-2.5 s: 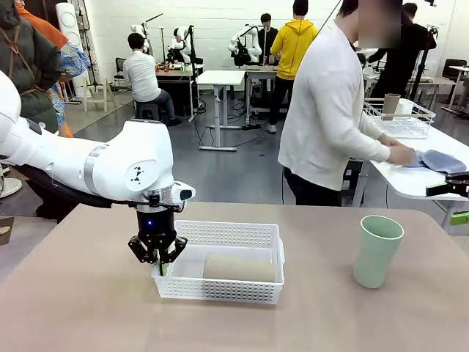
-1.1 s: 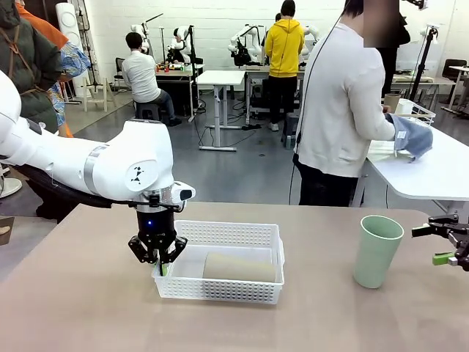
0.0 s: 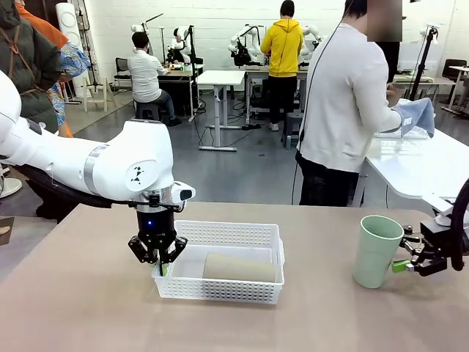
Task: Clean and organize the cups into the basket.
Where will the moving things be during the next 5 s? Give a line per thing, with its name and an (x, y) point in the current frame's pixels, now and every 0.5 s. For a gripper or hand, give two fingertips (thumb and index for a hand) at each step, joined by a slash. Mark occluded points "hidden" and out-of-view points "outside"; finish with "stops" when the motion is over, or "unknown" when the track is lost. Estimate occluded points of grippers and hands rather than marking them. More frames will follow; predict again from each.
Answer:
mint green cup: (377, 252) (374, 250) (371, 250) (366, 250) (368, 244) (400, 176) (402, 164) (404, 165) (314, 139) (272, 178) (251, 194)
brown cup: (394, 98) (400, 97) (397, 104) (396, 109) (398, 114) (398, 119) (396, 116) (399, 112) hidden hidden hidden
blue towel: (409, 118) (409, 108) (397, 113) (393, 122) (394, 125) (399, 127) (399, 120) (407, 112) (407, 124) (408, 126) (397, 126)
hand on the left: (413, 109)/(421, 108) (410, 99)/(417, 95) (400, 100)/(406, 98) (400, 107)/(406, 107) (403, 114)/(410, 116) (407, 122)/(413, 124) (401, 117)/(408, 117) (407, 109)/(418, 110) (403, 117)/(414, 116) (414, 116)/(424, 118) outside
hand on the right: (392, 92)/(400, 89) (397, 89)/(409, 84) (396, 93)/(408, 91) (399, 100)/(410, 100) (407, 107)/(421, 111) (396, 109)/(406, 112) (396, 109)/(405, 111) (394, 105)/(402, 103) outside (399, 105)/(413, 97) outside
robot's right gripper: (376, 247)/(394, 269) (361, 248)/(379, 267) (355, 253)/(374, 272) (344, 259)/(362, 277) (350, 251)/(367, 268) (380, 186)/(391, 198) (384, 175)/(393, 184) (384, 175)/(393, 185) (317, 156)/(319, 164) (278, 199)/(277, 203) (261, 208)/(261, 213)

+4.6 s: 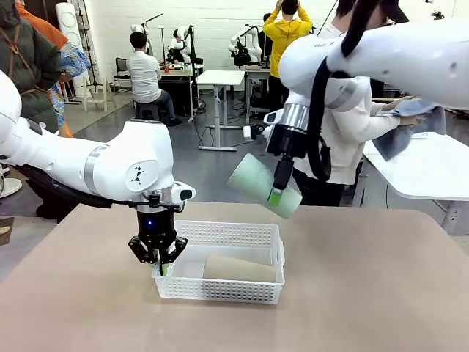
mint green cup: (264, 186) (250, 198) (242, 214) (241, 221) (243, 226) (243, 232) (237, 243) stops
blue towel: (408, 126) (395, 126) (387, 125) (393, 127) (396, 126) hidden (388, 139) (391, 140) (397, 142) (412, 153) (426, 165)
hand on the left: (416, 116)/(426, 118) outside outside outside outside outside outside outside (398, 126)/(403, 131) outside (407, 128)/(413, 133)
hand on the right: (399, 105)/(413, 97) outside outside outside outside outside outside outside outside outside (396, 120)/(403, 117)
robot's right gripper: (273, 202)/(272, 206) (259, 210)/(259, 216) (249, 223)/(252, 233) (249, 233)/(253, 245) (250, 233)/(253, 245) (250, 236)/(253, 248) (250, 240)/(254, 252) (250, 233)/(254, 246) (281, 183)/(284, 203) (373, 174)/(389, 204) (449, 200)/outside

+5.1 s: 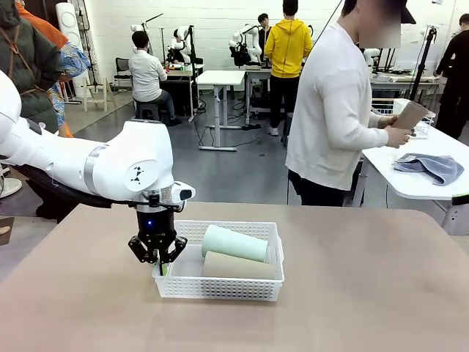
brown cup: (407, 120) (385, 199) (380, 251) (384, 264) (384, 264) (384, 264) (384, 264) (384, 264) (384, 264) (383, 264) (380, 263)
blue towel: (429, 167) (429, 167) (429, 167) (429, 167) (422, 162) (414, 151) (414, 146) (413, 153) (412, 161) stops
hand on the left: (407, 128)/(413, 133) (374, 198)/(379, 218) (368, 235)/(361, 260) (373, 222)/(357, 248) (411, 144)/(412, 150) (427, 122)/(429, 130) (453, 115)/(456, 124) (446, 136)/(446, 145) (438, 157)/(437, 167) (430, 157)/(429, 166) (415, 143)/(415, 151)
hand on the right: (396, 120)/(403, 117) (410, 146)/(423, 146) (401, 154)/(413, 154) (396, 158)/(408, 155) (395, 142)/(403, 142) (395, 123)/(403, 122) (402, 113)/(412, 111) (401, 121)/(409, 120) (399, 130)/(406, 129) outside (377, 144)/(383, 144)
robot's right gripper: (456, 204)/outside (464, 211)/outside (462, 211)/outside (463, 211)/outside (463, 211)/outside (447, 243)/(468, 267) (423, 261)/(442, 285) (426, 261)/(444, 285) (412, 254)/(428, 278) (392, 256)/(408, 282) (376, 255)/(392, 278)

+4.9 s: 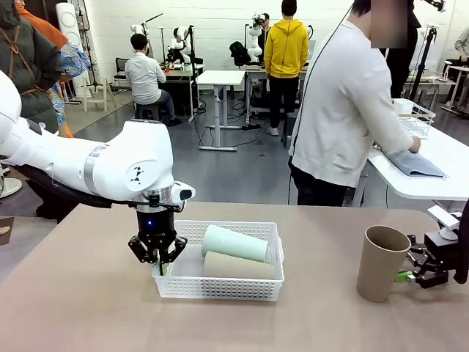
brown cup: (382, 263) (372, 263) (372, 263) (372, 263) (369, 262) (364, 261) (371, 241) (384, 209) (398, 177) (398, 178) (347, 149)
hand on the left: (415, 144)/(415, 153) (416, 138)/(414, 145) (443, 165)/(441, 172) (429, 165)/(435, 171) (422, 167)/(433, 172) (424, 170)/(437, 175) (425, 170)/(438, 176) (426, 171)/(439, 177) (428, 172)/(440, 178) stops
hand on the right: (376, 146)/(382, 147) (380, 136)/(385, 136) (403, 161)/(411, 161) (395, 156)/(403, 155) (393, 150)/(400, 148) (392, 148)/(399, 146) outside outside outside outside outside
robot's right gripper: (379, 255)/(396, 279) (367, 256)/(385, 279) (371, 264)/(393, 287) (365, 265)/(388, 288) (353, 264)/(377, 287) (344, 266)/(368, 288) (342, 270)/(361, 289) (353, 236)/(367, 253) (375, 194)/(388, 207) (375, 195)/(388, 207) (345, 171)/(352, 180)

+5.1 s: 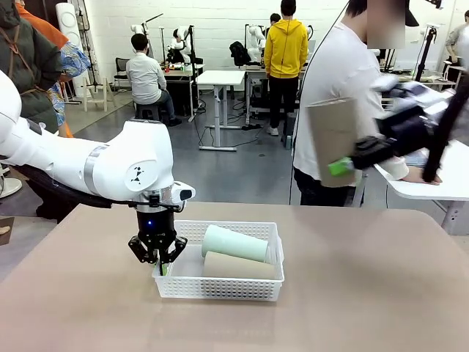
brown cup: (334, 142) (284, 167) (252, 192) (245, 218) (242, 229) (244, 239) stops
robot's right gripper: (328, 165)/(331, 172) (281, 193)/(271, 195) (268, 205)/(259, 210) (264, 233)/(256, 241) (262, 240)/(254, 250) (260, 238)/(252, 249) (262, 221)/(255, 233) (326, 190)/(337, 208) (416, 224)/(448, 257) (424, 228)/(453, 261) (423, 227)/(453, 260)

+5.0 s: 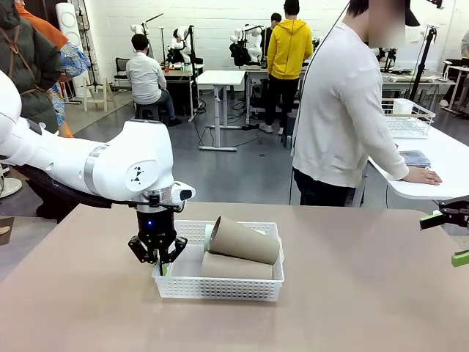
robot's right gripper: (423, 227)/(453, 260) (423, 227)/(453, 260) (458, 232)/outside outside outside outside outside outside outside outside outside

